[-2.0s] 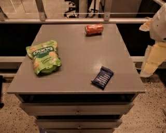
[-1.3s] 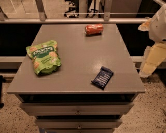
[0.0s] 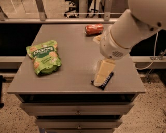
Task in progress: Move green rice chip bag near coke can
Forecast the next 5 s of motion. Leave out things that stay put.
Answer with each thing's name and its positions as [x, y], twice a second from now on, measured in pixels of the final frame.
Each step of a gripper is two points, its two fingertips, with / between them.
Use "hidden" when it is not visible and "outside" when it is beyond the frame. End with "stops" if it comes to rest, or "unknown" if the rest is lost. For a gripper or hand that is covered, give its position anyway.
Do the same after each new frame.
green rice chip bag: [44, 57] [44, 57] [44, 57] [44, 57] [44, 56] [44, 53] [46, 51] [59, 46] [71, 42] [82, 39] [94, 34]
robot gripper: [97, 85]/[94, 40] [76, 81]/[76, 39] [61, 77]/[64, 39] [50, 74]/[57, 39] [45, 71]/[53, 42] [43, 67]/[50, 46] [45, 64]/[50, 52] [57, 58]/[61, 47] [68, 54]/[72, 44] [79, 51]/[83, 40] [90, 45]/[95, 35]

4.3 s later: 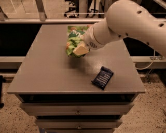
green rice chip bag: [78, 41] [90, 36] [102, 30] [112, 27] [115, 27] [118, 28] [118, 29] [116, 30] [115, 31] [116, 32] [117, 33]
robot gripper: [75, 52]/[79, 42] [86, 47]/[91, 36] [98, 42]/[102, 31] [107, 38]/[111, 28] [110, 38]/[115, 28] [114, 37]/[118, 28] [113, 38]/[117, 30] [111, 39]/[115, 30] [110, 40]/[114, 31] [105, 45]/[115, 28] [103, 46]/[115, 26]

